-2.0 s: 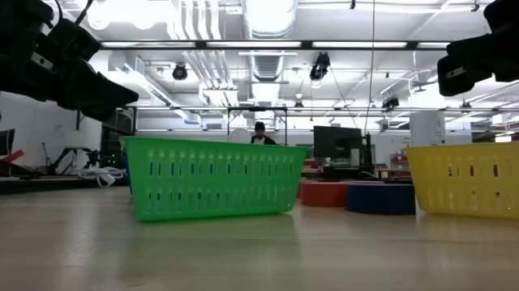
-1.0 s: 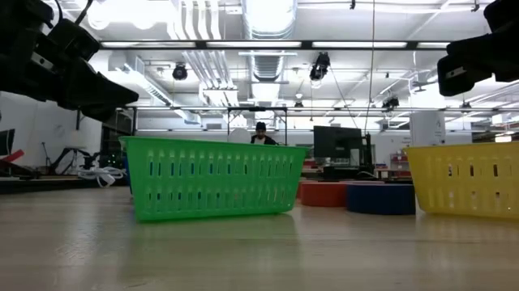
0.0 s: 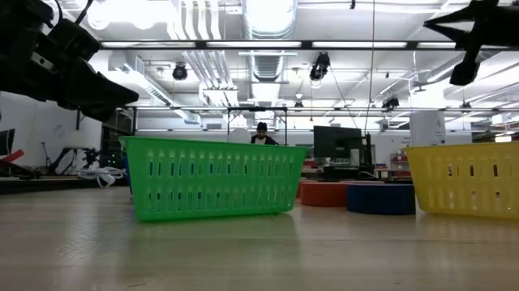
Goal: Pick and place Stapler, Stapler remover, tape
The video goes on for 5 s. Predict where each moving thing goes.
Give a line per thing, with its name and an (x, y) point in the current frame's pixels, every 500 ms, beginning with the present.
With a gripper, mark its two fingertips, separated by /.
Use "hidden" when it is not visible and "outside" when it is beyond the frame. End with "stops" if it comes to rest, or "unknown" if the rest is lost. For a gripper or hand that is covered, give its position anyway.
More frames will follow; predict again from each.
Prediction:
red tape roll: (362, 192) (362, 192) (362, 192) (362, 192) (362, 192) (362, 192) (370, 171) (383, 136) (406, 96) (470, 127) (476, 173)
robot's right gripper: (422, 26)/(422, 26) (406, 41)/(406, 41) (390, 72)/(393, 77) (361, 115)/(380, 130) (353, 157)/(368, 164) (361, 179)/(374, 183) (366, 187)/(371, 188) (363, 166)/(364, 167) (408, 101)/(409, 102) (471, 136)/(471, 136) (479, 162)/(477, 162)

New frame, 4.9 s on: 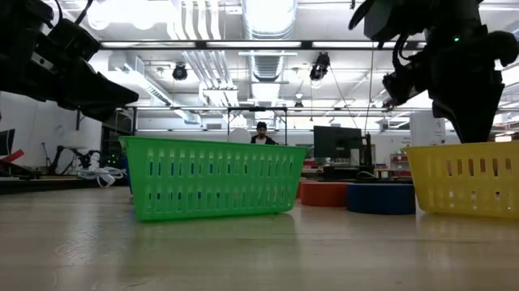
red tape roll: (475, 167) (481, 196) stops
red tape roll: (311, 190) (311, 190) (311, 190) (311, 190) (311, 190) (311, 190) (314, 178) (339, 131) (402, 132) (465, 139) (492, 156)
robot's right gripper: (477, 158)/(476, 159) (483, 170)/(480, 170) (460, 142)/(456, 145) (359, 106)/(365, 117) (312, 143)/(323, 151) (302, 172)/(313, 177) (309, 185)/(313, 187) (345, 130)/(346, 131) (415, 89)/(415, 91) (475, 135)/(475, 136) (486, 161)/(486, 163)

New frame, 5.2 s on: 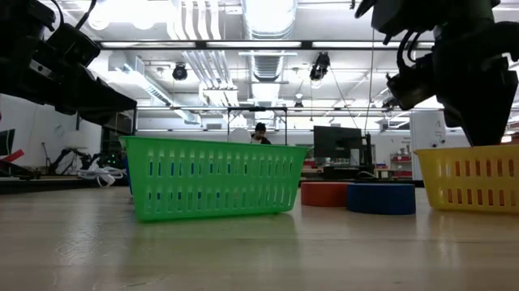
red tape roll: (327, 194) (327, 194) (327, 194) (327, 193) (328, 191) (328, 189) (362, 171) (404, 150) (446, 128) (459, 130) (465, 138)
robot's right gripper: (487, 164)/(487, 166) (469, 138)/(469, 146) (372, 105)/(378, 118) (338, 149)/(344, 157) (330, 189)/(336, 192) (327, 194)/(329, 195) (329, 157)/(330, 158) (374, 110)/(375, 111) (446, 126)/(447, 128) (463, 143)/(462, 144) (470, 151)/(469, 151)

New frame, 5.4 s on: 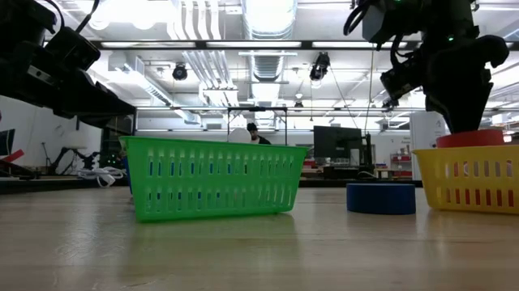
red tape roll: (470, 145) (470, 167) stops
blue tape roll: (381, 198) (381, 198) (381, 198) (381, 198) (381, 198) (375, 198) (367, 197) (371, 186) (381, 158) (392, 129) (459, 107)
robot's left gripper: (132, 111)/(131, 110) (132, 111)/(131, 110) (132, 111)/(131, 110) (132, 113)/(131, 112) (132, 113)/(130, 112) (132, 114)/(130, 113) (131, 117)/(129, 116) (130, 119)/(128, 118) stops
robot's right gripper: (465, 150)/(464, 150) (451, 130)/(449, 134) (349, 83)/(344, 95) (371, 152)/(354, 162) (367, 190)/(348, 194) (357, 168)/(356, 169) (345, 124)/(345, 125) (351, 164)/(337, 172) (360, 202)/(349, 204) (379, 141)/(376, 143) (445, 123)/(442, 125)

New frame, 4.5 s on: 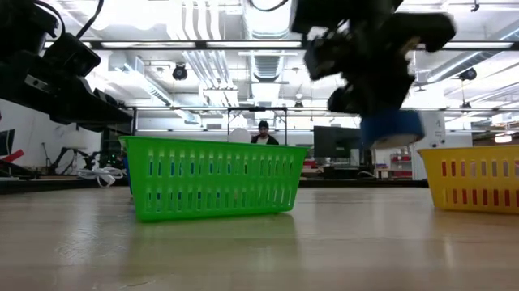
blue tape roll: (392, 129) (459, 107) (475, 155) stops
robot's right gripper: (379, 141)/(376, 143) (445, 123)/(442, 125) (472, 135)/(471, 144) outside outside outside outside outside outside outside outside

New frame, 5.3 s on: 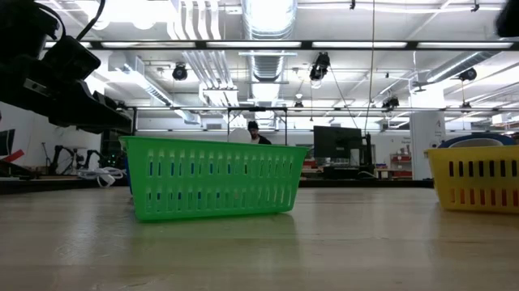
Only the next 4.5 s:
black and grey stapler: hidden (368, 61) (274, 82) (261, 129) (248, 177) (242, 196) stops
robot's right gripper: outside (379, 32)/(379, 32) (284, 58)/(284, 58) (248, 100)/(248, 100) (251, 97)/(254, 103) (319, 20)/(325, 42) outside/(453, 5) outside outside outside

